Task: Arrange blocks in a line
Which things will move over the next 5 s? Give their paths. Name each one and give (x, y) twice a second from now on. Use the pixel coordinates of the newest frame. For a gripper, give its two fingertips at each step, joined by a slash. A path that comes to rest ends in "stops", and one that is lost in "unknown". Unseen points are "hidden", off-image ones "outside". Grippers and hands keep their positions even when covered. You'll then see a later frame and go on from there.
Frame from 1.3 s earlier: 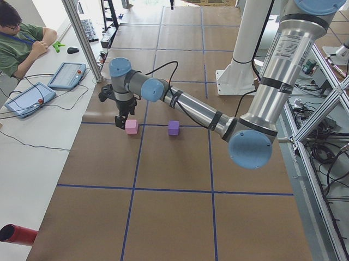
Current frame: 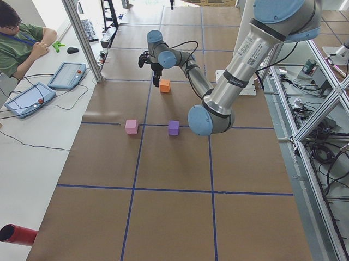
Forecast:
orange block: (165, 86) (165, 86) (165, 86) (165, 86) (165, 86) (164, 86) (162, 87) (159, 87) (157, 91) (155, 104) (154, 116)
left black gripper: (156, 86)/(158, 84) (160, 86)/(161, 84) (164, 86)/(165, 83) (167, 87)/(167, 84) (166, 88)/(166, 85) (165, 90)/(165, 85) (162, 90)/(162, 85) (160, 90)/(160, 85) (158, 93)/(158, 89) (156, 106)/(156, 101) (154, 118)/(154, 114)

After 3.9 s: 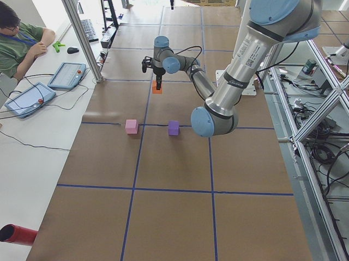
orange block: (157, 88) (156, 100) (154, 113) (153, 122) (154, 124) (154, 126) stops
left black gripper: (158, 90)/(158, 85) (156, 102)/(156, 98) (154, 115)/(155, 110) (153, 124)/(154, 119) (152, 127)/(153, 122) (151, 129)/(152, 124) (146, 127)/(147, 122) (138, 123)/(140, 119) (129, 136)/(132, 132) (124, 157)/(127, 153) (132, 194)/(136, 190)

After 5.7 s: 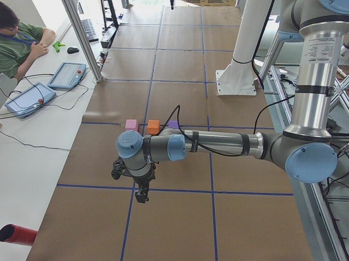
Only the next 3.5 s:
left black gripper: (141, 203)/(145, 198) (143, 199)/(146, 194) (142, 198)/(145, 193) (141, 197)/(144, 193) stops

